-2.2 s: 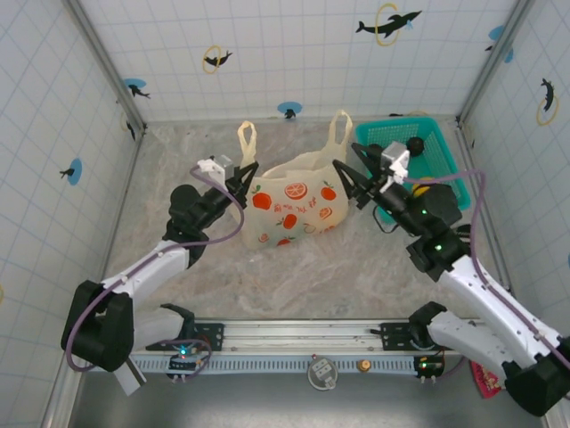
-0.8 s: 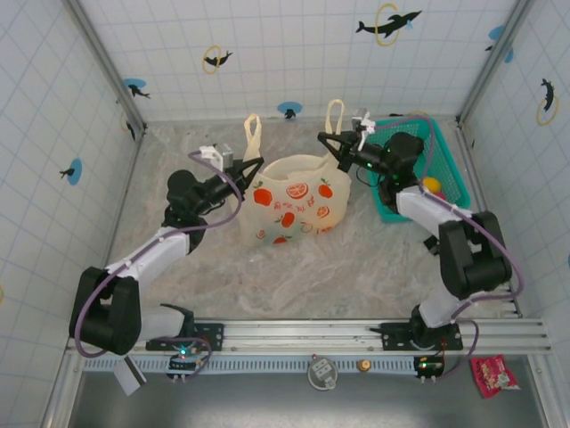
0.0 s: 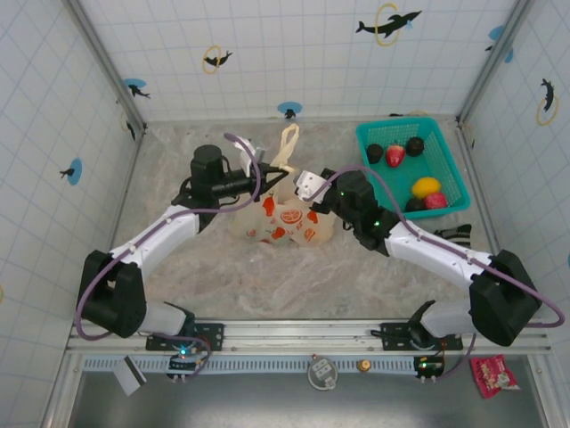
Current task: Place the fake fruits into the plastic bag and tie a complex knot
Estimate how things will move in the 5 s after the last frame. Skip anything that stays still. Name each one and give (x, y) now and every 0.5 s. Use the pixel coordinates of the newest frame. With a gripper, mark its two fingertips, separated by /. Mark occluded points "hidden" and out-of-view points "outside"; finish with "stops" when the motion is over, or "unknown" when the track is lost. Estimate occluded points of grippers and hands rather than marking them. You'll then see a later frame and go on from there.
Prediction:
robot's left gripper: (288, 172)/(288, 172) (294, 179)/(297, 185) (295, 182)/(295, 182) (295, 183)/(295, 183) (295, 184)/(295, 184) (294, 182)/(296, 186) (293, 181)/(296, 186) (294, 184)/(294, 184) (294, 184)/(294, 184) (293, 182)/(294, 184) (290, 179)/(293, 184)
robot's right gripper: (305, 175)/(305, 175) (299, 176)/(299, 176) (297, 179)/(297, 179) (307, 196)/(314, 181) (303, 187)/(303, 187) (297, 179)/(297, 179) (295, 184)/(295, 184) (296, 185)/(296, 185) (294, 194)/(302, 174) (295, 182)/(295, 181) (296, 178)/(296, 178)

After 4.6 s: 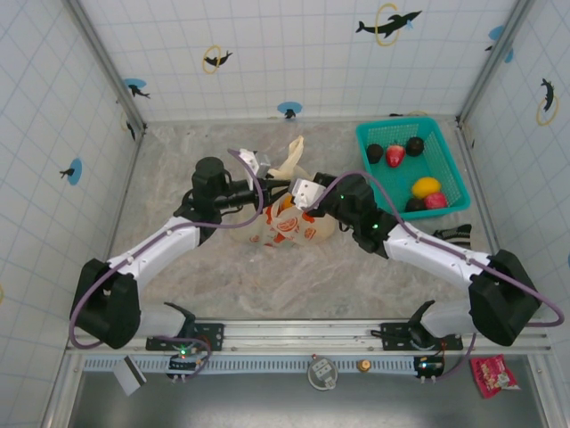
robot's right gripper: (295, 180)/(295, 180) (296, 178)/(296, 178) (297, 182)/(297, 182) (296, 189)/(305, 170) (305, 151)/(321, 137) (277, 146)/(291, 145) (287, 153)/(287, 153) (298, 202)/(298, 202) (292, 200)/(292, 200) (293, 191)/(293, 191) (296, 190)/(296, 190)

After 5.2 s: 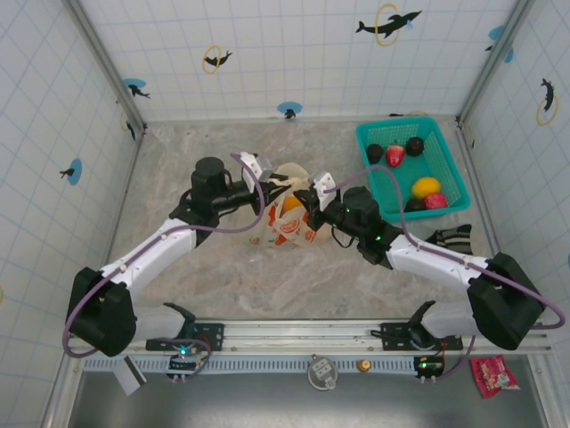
robot's left gripper: (288, 179)/(290, 185) (289, 182)/(292, 188) (292, 183)/(295, 191) (293, 185)/(293, 185) (288, 188)/(288, 188) (289, 189)/(289, 189) (288, 189)/(288, 189) (287, 188)/(289, 193) (279, 177)/(285, 192) (278, 142)/(281, 147) (289, 190)/(292, 196)
robot's right gripper: (295, 192)/(295, 192) (296, 194)/(296, 194) (296, 197)/(296, 197) (294, 206)/(303, 195) (305, 189)/(312, 176) (292, 195)/(296, 182) (291, 191)/(291, 188) (292, 187)/(292, 187) (299, 180)/(299, 180) stops

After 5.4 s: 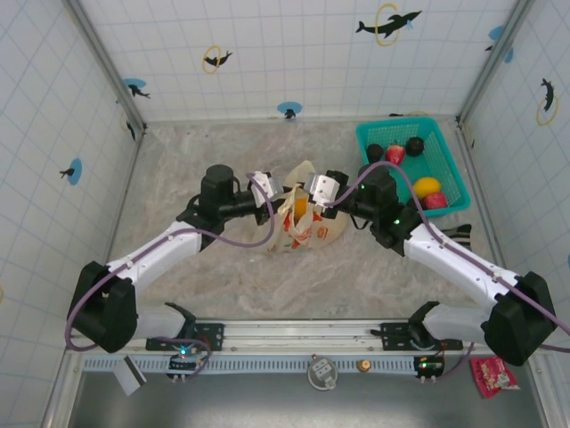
robot's left gripper: (292, 191)/(295, 200) (286, 173)/(291, 180) (295, 191)/(298, 200) (296, 192)/(298, 202) (279, 175)/(284, 182) (283, 167)/(288, 177) (288, 179)/(292, 192) (291, 174)/(296, 190) (297, 181)/(301, 197) (298, 187)/(298, 187) (292, 184)/(292, 185)

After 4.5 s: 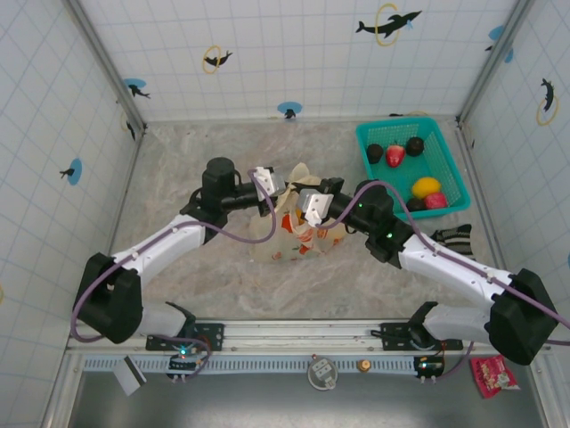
robot's left gripper: (298, 187)/(298, 187) (292, 184)/(292, 184) (290, 191)/(290, 191) (284, 186)/(284, 186) (283, 186)/(283, 186) (273, 181)/(273, 181) (247, 201)/(247, 201) (229, 188)/(258, 198) (204, 199)/(237, 205) (188, 206)/(222, 205) (188, 205)/(222, 205)
robot's right gripper: (293, 185)/(293, 185) (297, 193)/(301, 183) (309, 201)/(314, 195) (280, 219)/(289, 217) (281, 214)/(281, 214) (314, 217)/(314, 217) (358, 247)/(358, 247) (343, 224)/(368, 221) (385, 209)/(419, 218) (430, 207)/(458, 228) (432, 221)/(434, 222)

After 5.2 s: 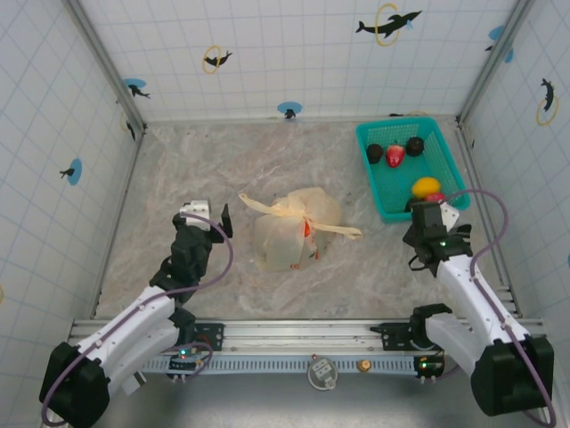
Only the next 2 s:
teal basket of fake fruits: (411, 168) (407, 158) (403, 145) stops
robot's left gripper: (191, 205)/(225, 205) (187, 210)/(220, 211) (169, 222)/(200, 217) (161, 223)/(191, 214) (168, 225)/(198, 219)
robot's right gripper: (425, 233)/(425, 233) (410, 214)/(420, 218) (395, 206)/(411, 208) (403, 215)/(423, 218) (393, 218)/(423, 221)

